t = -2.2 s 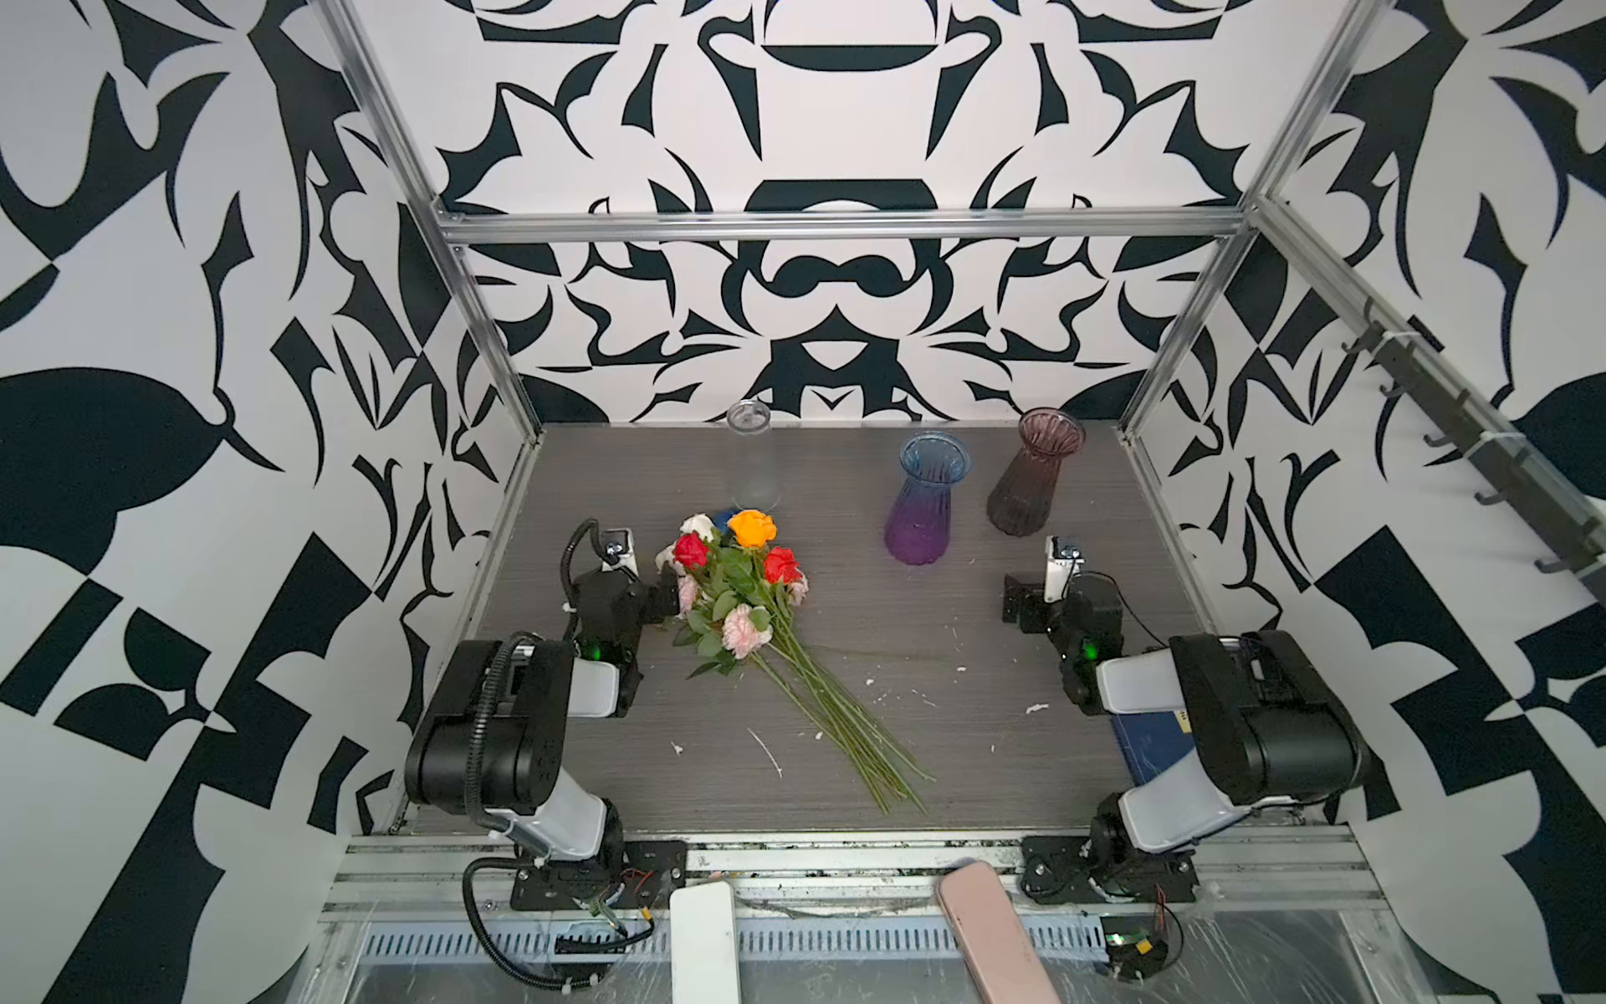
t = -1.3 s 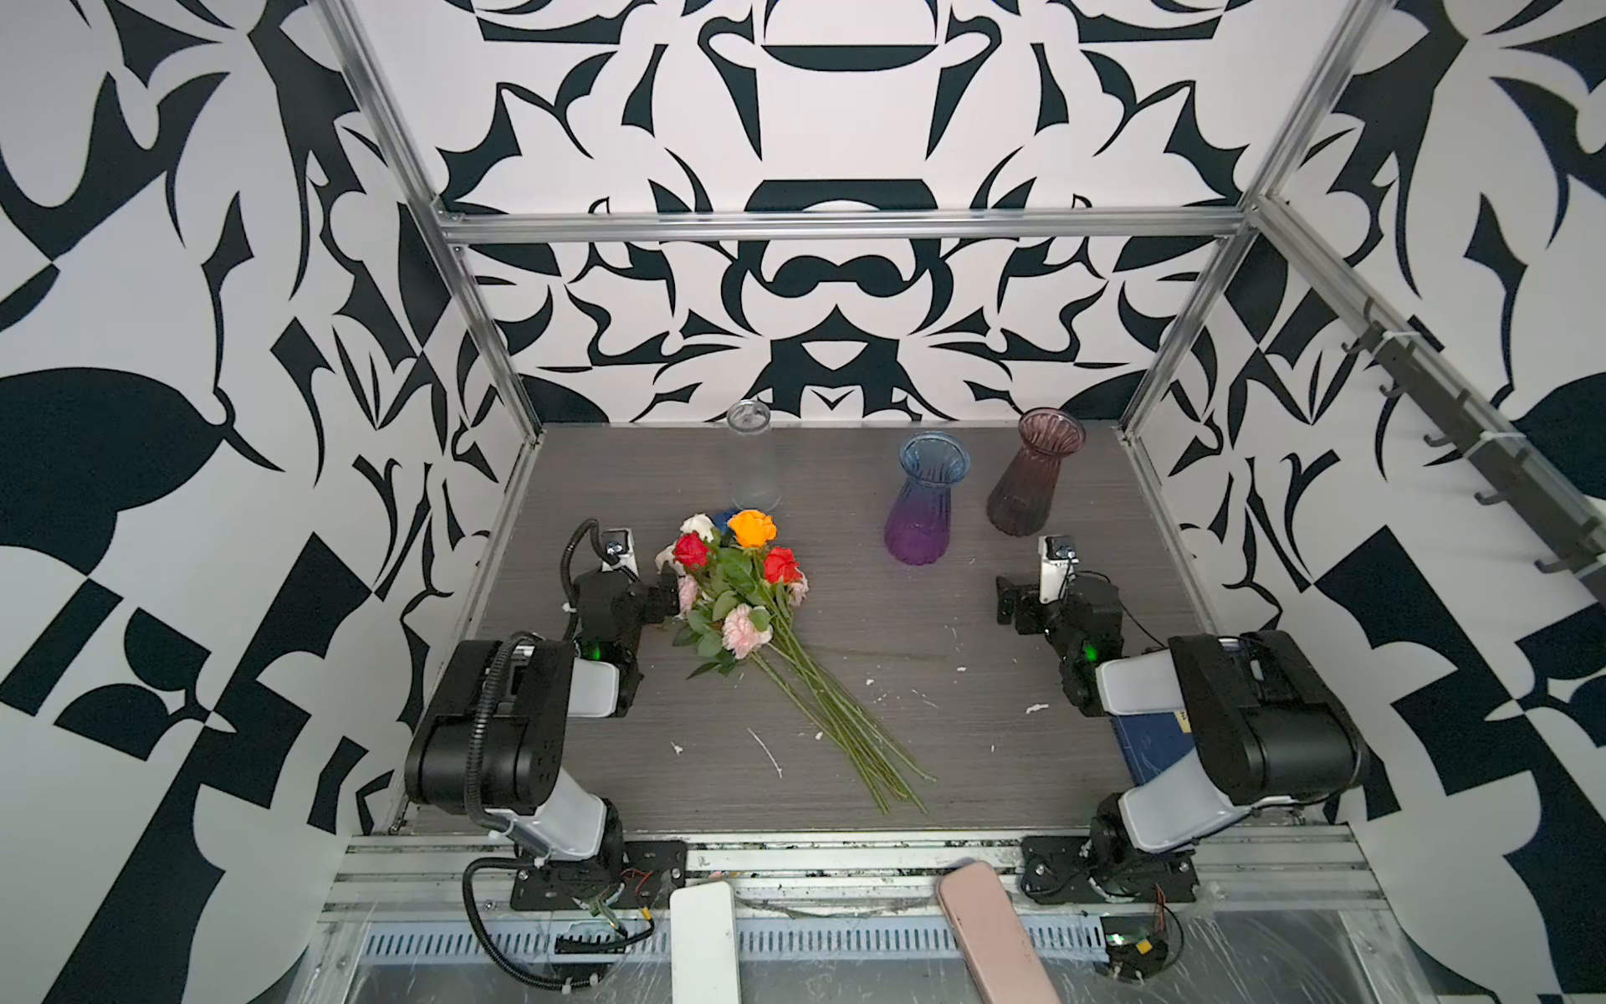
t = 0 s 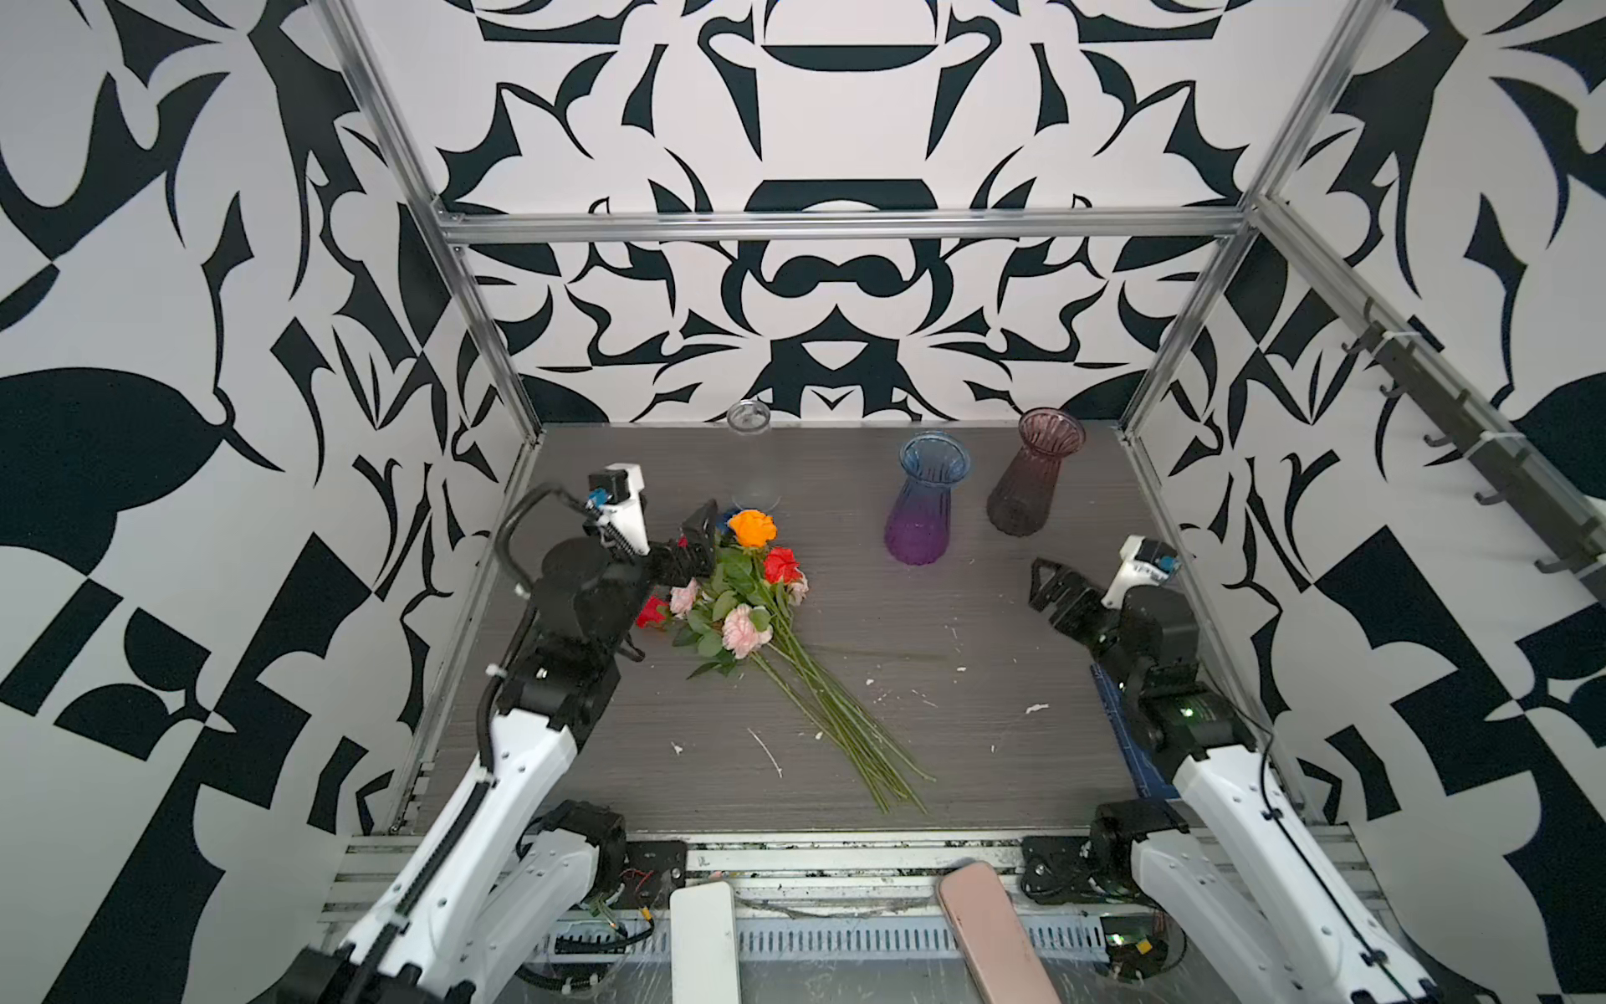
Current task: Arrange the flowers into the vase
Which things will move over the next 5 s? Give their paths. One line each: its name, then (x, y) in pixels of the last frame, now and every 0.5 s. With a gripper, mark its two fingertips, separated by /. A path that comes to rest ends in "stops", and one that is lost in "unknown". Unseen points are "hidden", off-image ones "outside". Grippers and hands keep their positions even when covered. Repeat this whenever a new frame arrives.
clear glass vase: (750, 457) (750, 457) (750, 457) (750, 457) (767, 485) (796, 531) (824, 577) (817, 602) (823, 612) (844, 594) (850, 578)
robot's left gripper: (645, 498)/(713, 503) (680, 469)/(727, 462) (714, 467)/(755, 477) (723, 409)/(765, 430) (755, 415)/(781, 433) (830, 469)/(852, 496) (839, 544)/(860, 579) (828, 556)/(851, 592) (816, 588)/(840, 628) (849, 544)/(873, 579) (848, 531)/(877, 570)
robot's right gripper: (1035, 563)/(1086, 592) (960, 628)/(1007, 655) (973, 632)/(1015, 655) (969, 636)/(1012, 660) (972, 630)/(1013, 656) (977, 629)/(1016, 654) (981, 628)/(1019, 653) (988, 636)/(1025, 661) (987, 642)/(1024, 669) stops

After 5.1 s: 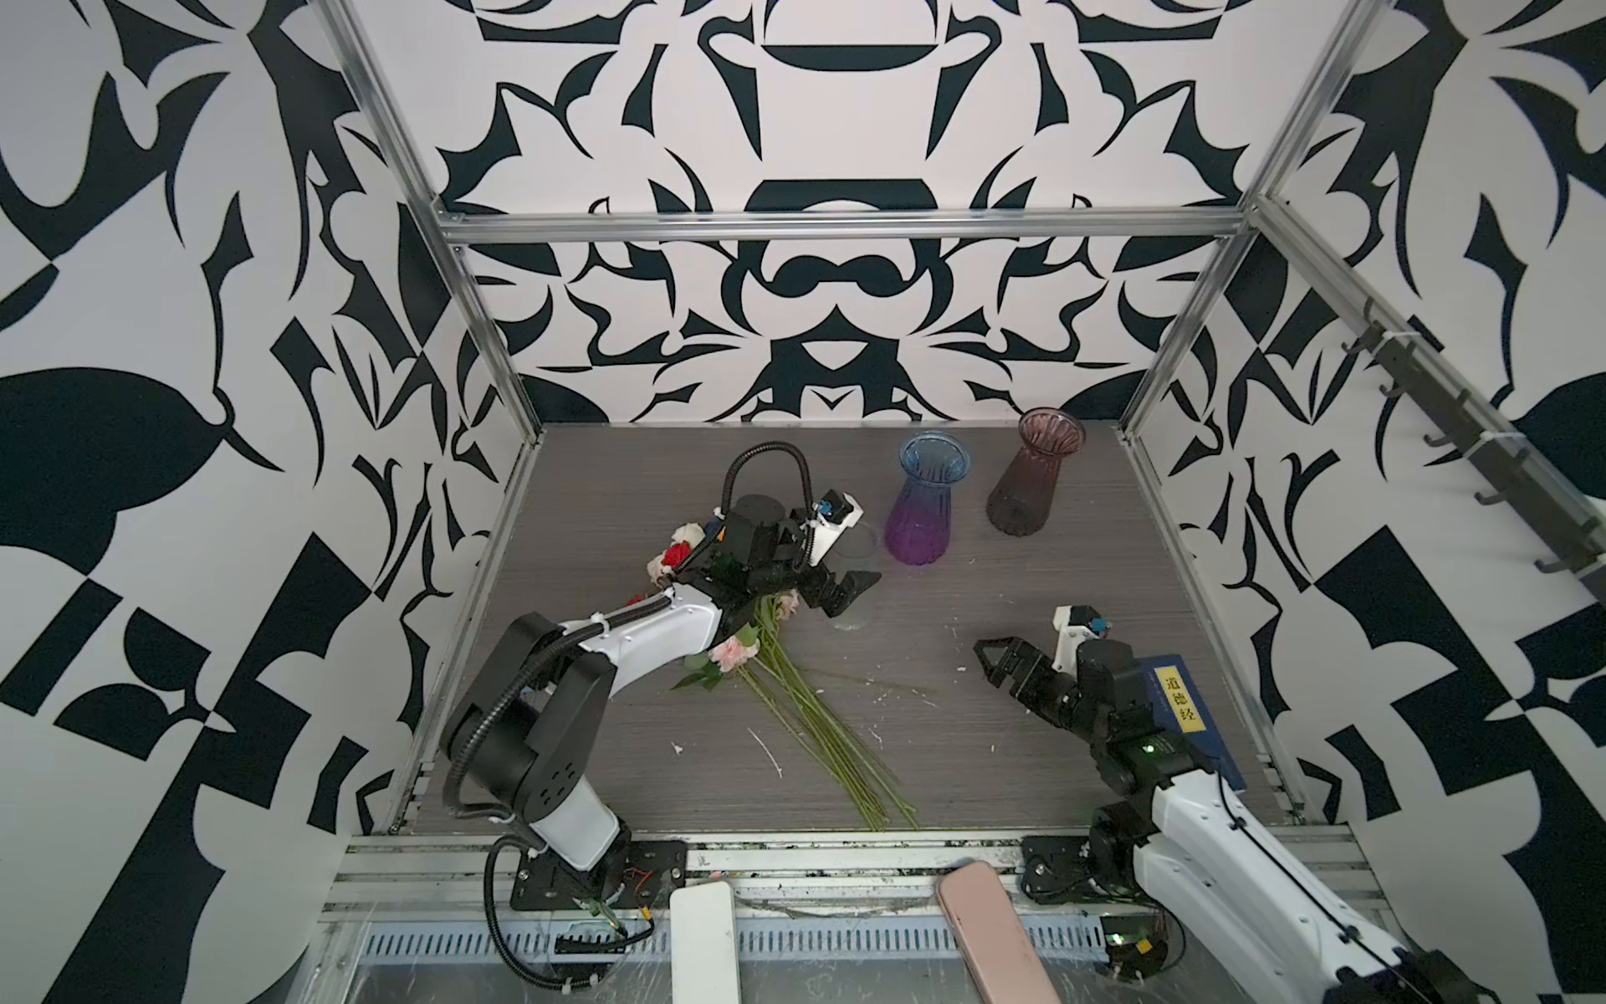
yellow rose: (778, 633) (778, 633) (778, 633) (778, 633) (778, 633) (779, 633) (782, 632) (791, 615) (796, 591) (787, 573) (779, 456)
robot's left gripper: (842, 527)/(878, 575) (762, 520)/(822, 551) (737, 633)/(787, 635) (735, 627)/(781, 629) (744, 640)/(789, 638) (744, 636)/(789, 635) (746, 636)/(790, 636) (766, 644)/(787, 642) (786, 647)/(802, 642) (802, 624)/(803, 623) (798, 509)/(800, 510)
robot's right gripper: (978, 645)/(1017, 672) (977, 637)/(1014, 661) (876, 693)/(908, 689) (857, 708)/(878, 704) (829, 722)/(850, 716) (820, 726)/(836, 720) (813, 734)/(814, 734) (822, 713)/(824, 712) (824, 713)/(826, 712) (813, 728)/(818, 724) (937, 701)/(979, 695)

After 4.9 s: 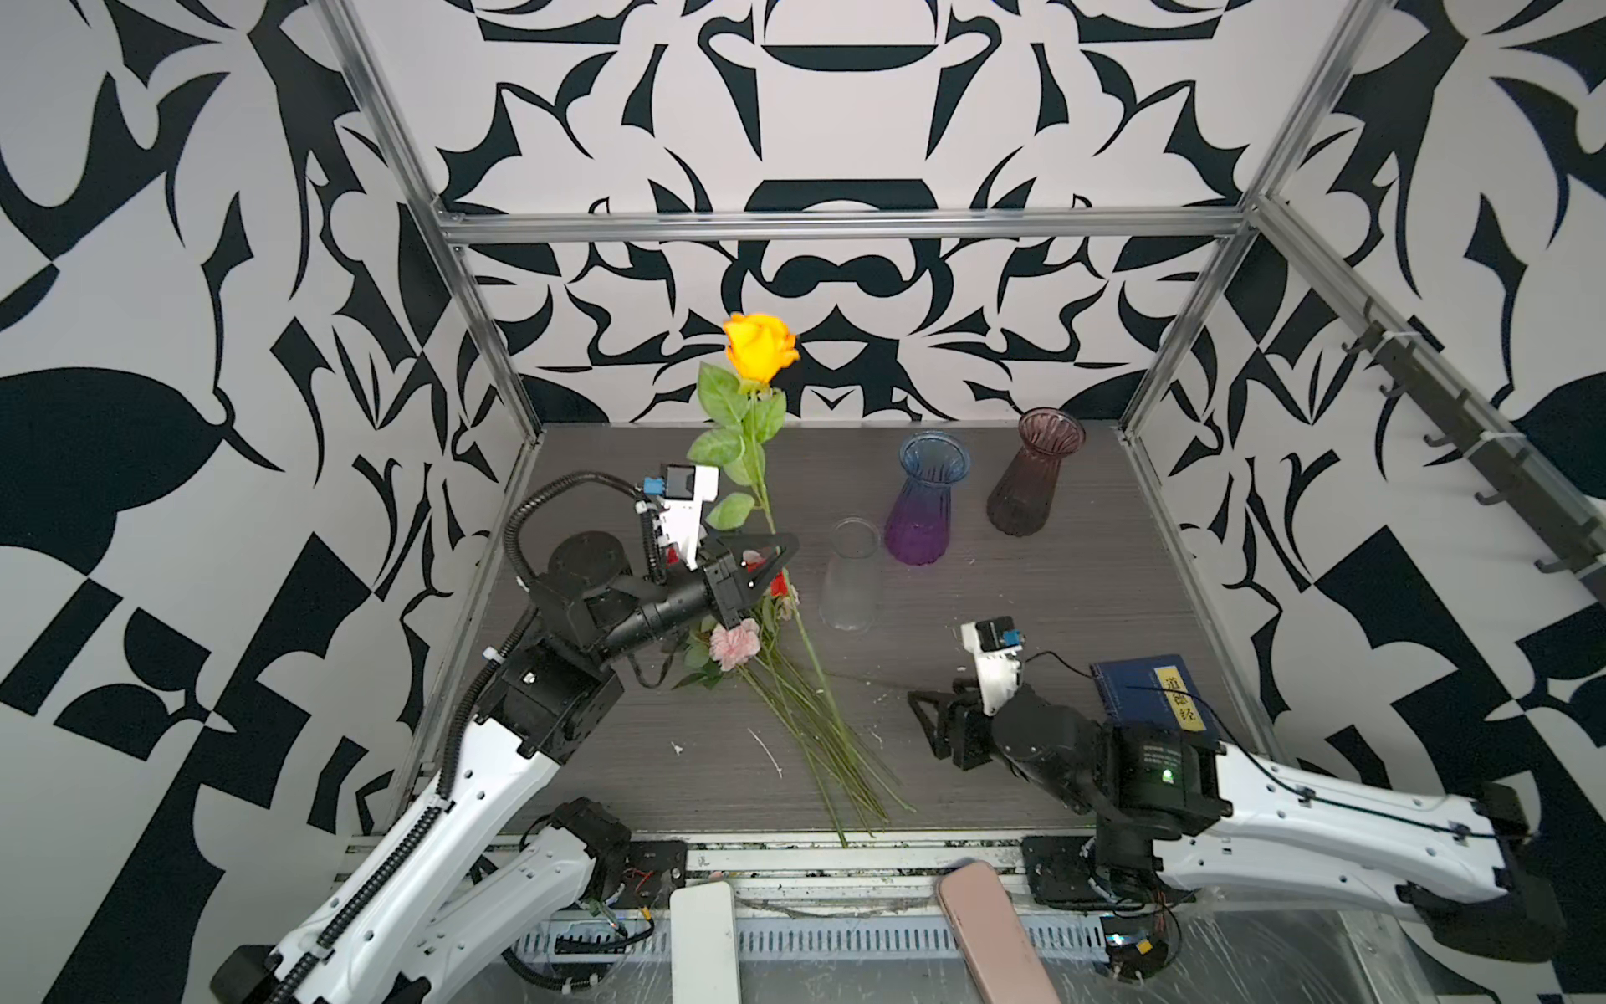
yellow rose: (768, 487) (826, 331) (843, 307) (845, 327) (852, 403) (840, 514) (785, 547) (777, 538) (785, 540) stops
robot's left gripper: (796, 541)/(798, 542) (838, 425)/(840, 428) (846, 391)/(849, 393) (846, 407)/(849, 410) (825, 419)/(869, 450) (742, 548)/(796, 563) (710, 675)/(750, 659) stops
robot's right gripper: (909, 697)/(951, 685) (984, 696)/(1015, 699) (996, 700)/(1025, 703) (999, 698)/(1027, 701) (997, 699)/(1026, 703) (992, 701)/(1023, 704) (944, 698)/(978, 699) (797, 686)/(816, 683) (781, 703)/(799, 698) (773, 709)/(792, 704) (778, 714)/(781, 713)

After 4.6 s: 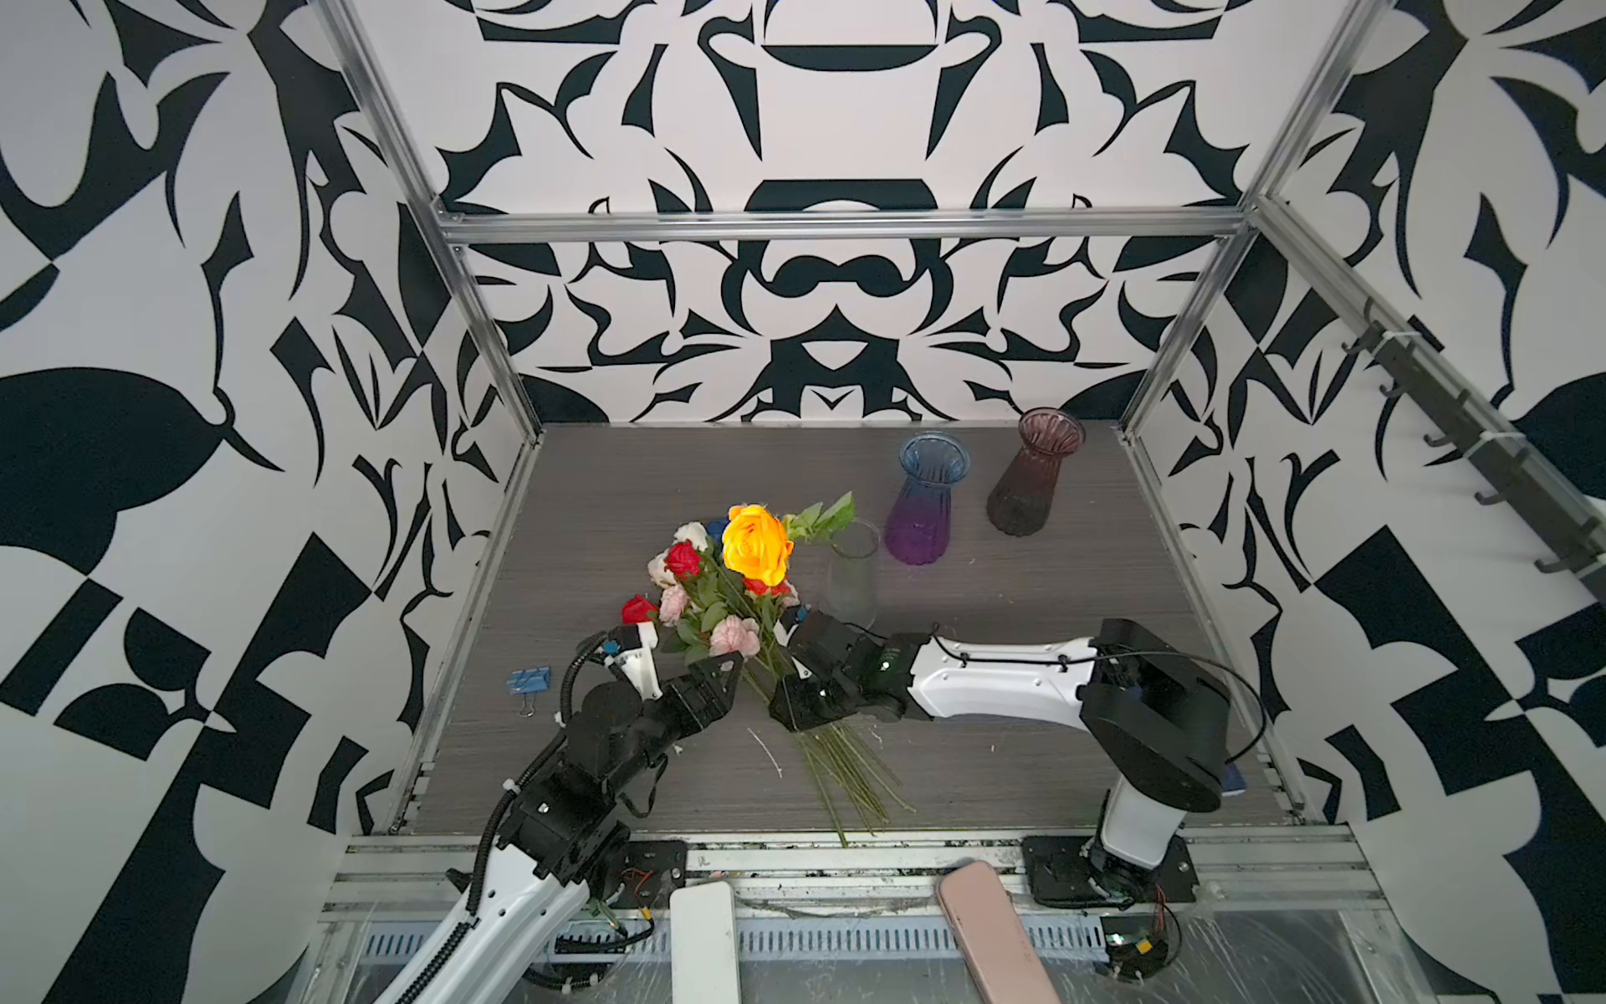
yellow rose: (790, 542) (790, 542) (790, 542) (790, 542) (790, 542) (790, 542) (790, 542) (790, 542) (782, 503) (772, 458) (765, 459)
large orange-red rose: (780, 668) (777, 657) (775, 645) (764, 648) (679, 609) (717, 572) (833, 548) (948, 525) (920, 454) (870, 375) (882, 353)
robot's left gripper: (700, 676)/(741, 658) (709, 677)/(747, 661) (736, 683)/(753, 679) (766, 667)/(770, 666) (740, 653)/(741, 653) (647, 559)/(649, 564) (1014, 446)/(1016, 449) (973, 599)/(976, 602) (831, 516)/(834, 517) (856, 421)/(858, 422) (884, 430)/(886, 431)
robot's right gripper: (770, 710)/(788, 705) (780, 714)/(782, 714) (774, 686)/(775, 686) (760, 716)/(762, 715) (780, 702)/(805, 686) (957, 694)/(978, 693) (984, 696)/(1002, 698) (993, 700)/(1011, 703) (980, 700)/(1000, 702) stops

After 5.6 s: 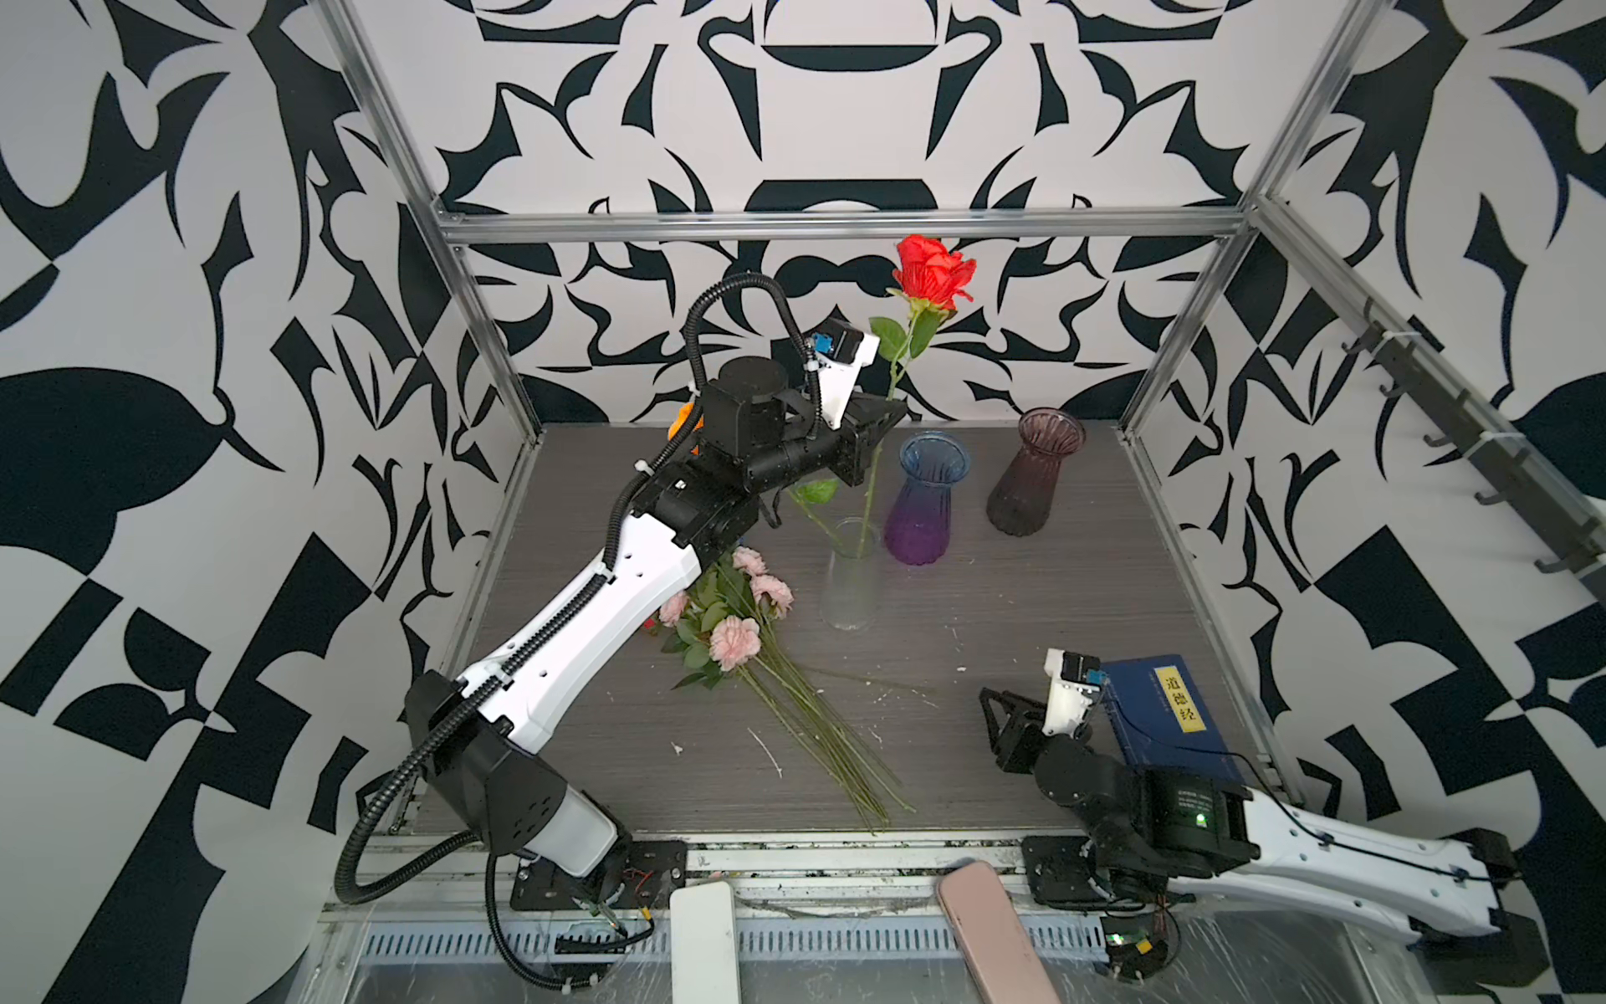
large orange-red rose: (908, 339) (904, 394) (904, 467) stops
robot's left gripper: (901, 406)/(904, 408) (904, 419)/(906, 420) (871, 455)/(902, 476) (840, 451)/(881, 487) (780, 620)/(806, 660) (745, 674)/(770, 684) (727, 668)/(751, 672) stops
robot's right gripper: (980, 694)/(999, 697) (982, 694)/(1001, 697) (982, 694)/(1001, 697) (982, 695)/(1000, 698) (976, 699)/(997, 702) (878, 690)/(902, 686) (821, 682)/(838, 682) (799, 690)/(809, 690) (802, 692)/(803, 692) (798, 697)/(818, 694) (765, 733)/(780, 725)

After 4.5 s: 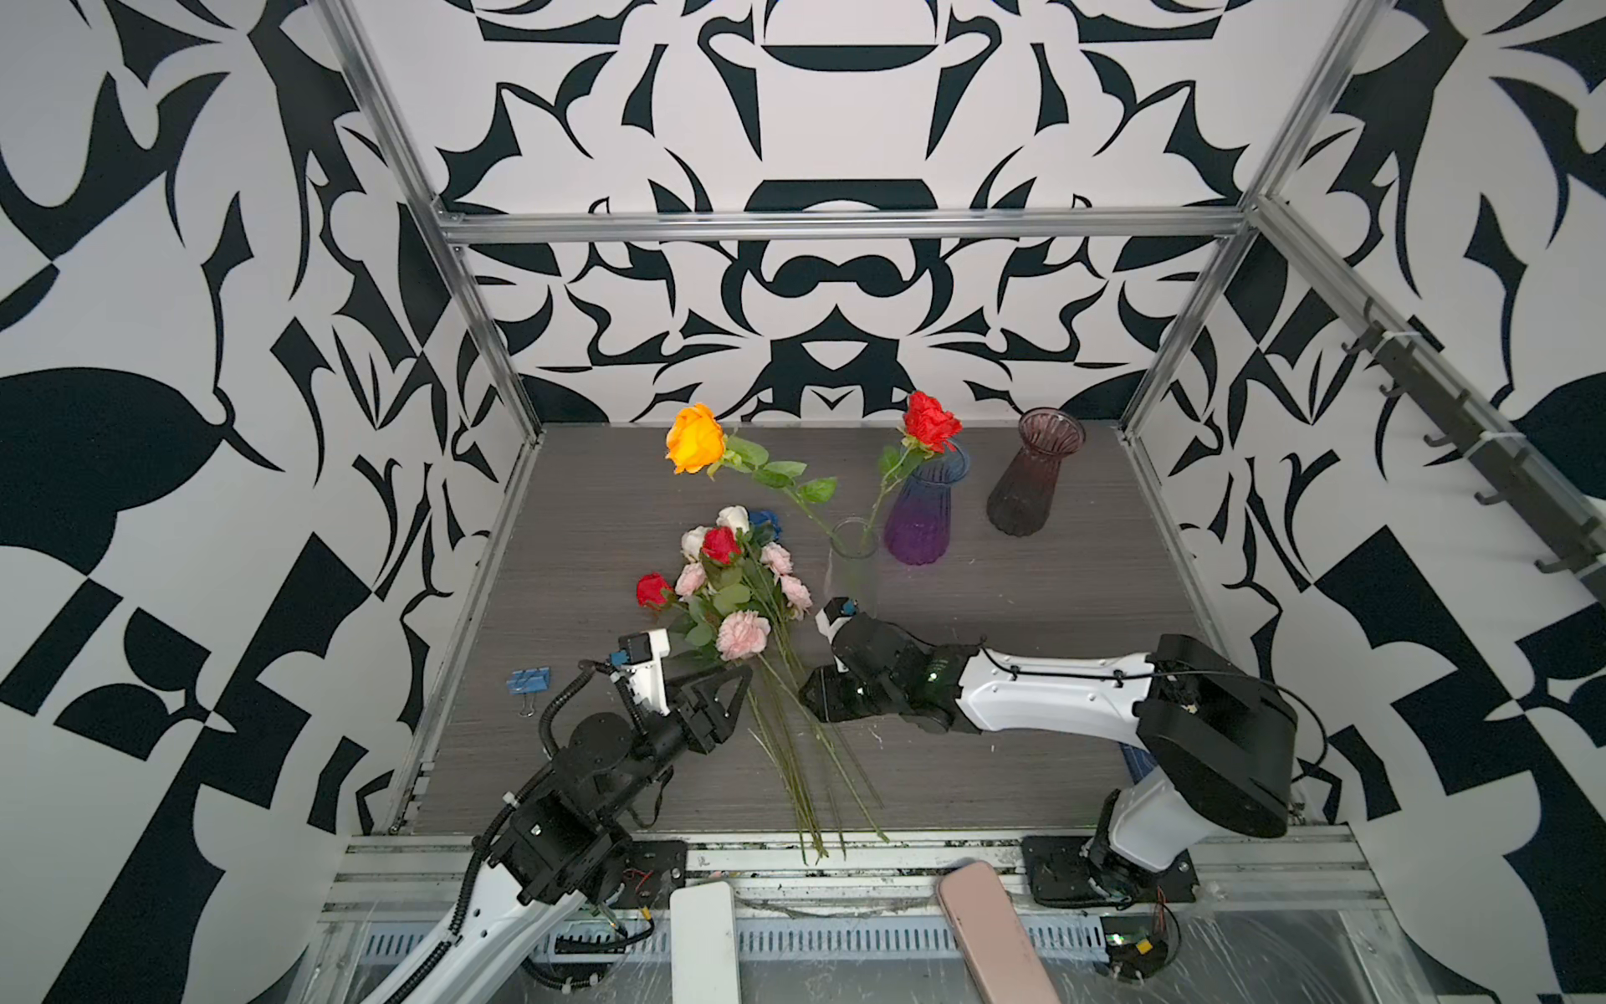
bunch of mixed flowers: (755, 635) (755, 635) (755, 625) (755, 622) (755, 622) (755, 622) (755, 622) (753, 620) (753, 609) (755, 596) (763, 592)
robot's left gripper: (725, 669)/(751, 671) (723, 668)/(748, 669) (719, 674)/(745, 674) (718, 675)/(744, 674) (729, 676)/(754, 673) (747, 675)/(761, 666) (756, 663)/(769, 652) (760, 641)/(772, 630) (761, 615)/(768, 606) (760, 603)/(773, 590) (722, 632)/(745, 622)
robot's right gripper: (800, 695)/(818, 693) (761, 734)/(777, 725) (767, 702)/(782, 698) (773, 690)/(793, 682) (817, 687)/(838, 680) (833, 688)/(852, 682) (833, 690)/(852, 685) (822, 707)/(839, 700) stops

